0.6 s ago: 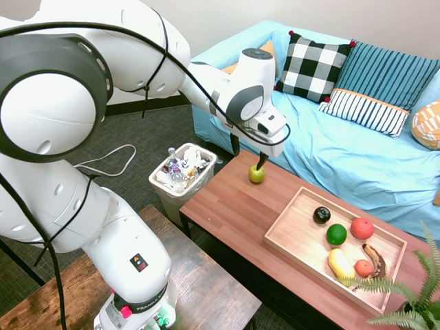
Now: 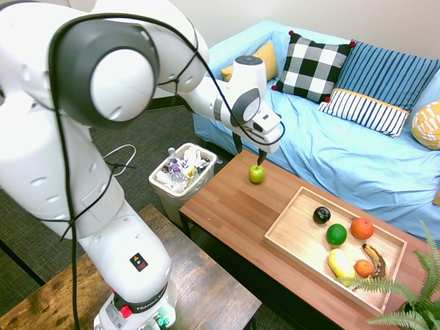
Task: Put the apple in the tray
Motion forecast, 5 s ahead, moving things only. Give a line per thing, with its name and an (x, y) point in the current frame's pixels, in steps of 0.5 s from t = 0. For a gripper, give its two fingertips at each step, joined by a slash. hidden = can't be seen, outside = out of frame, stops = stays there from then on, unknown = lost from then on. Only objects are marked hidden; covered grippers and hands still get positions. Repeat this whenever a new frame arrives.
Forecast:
green apple: (256, 174) (256, 174) (256, 174) (256, 174) (257, 174) (265, 174) (289, 175) (303, 214) (304, 233) stops
gripper: (260, 163)/(242, 151) (261, 164)/(247, 154) (264, 170)/(252, 160) (264, 176)/(253, 166) (264, 177)/(252, 168) (266, 173)/(256, 165) (296, 180)/(286, 170) (310, 222)/(300, 208) (310, 240)/(301, 226) (311, 239)/(303, 224) (314, 239)/(303, 222)

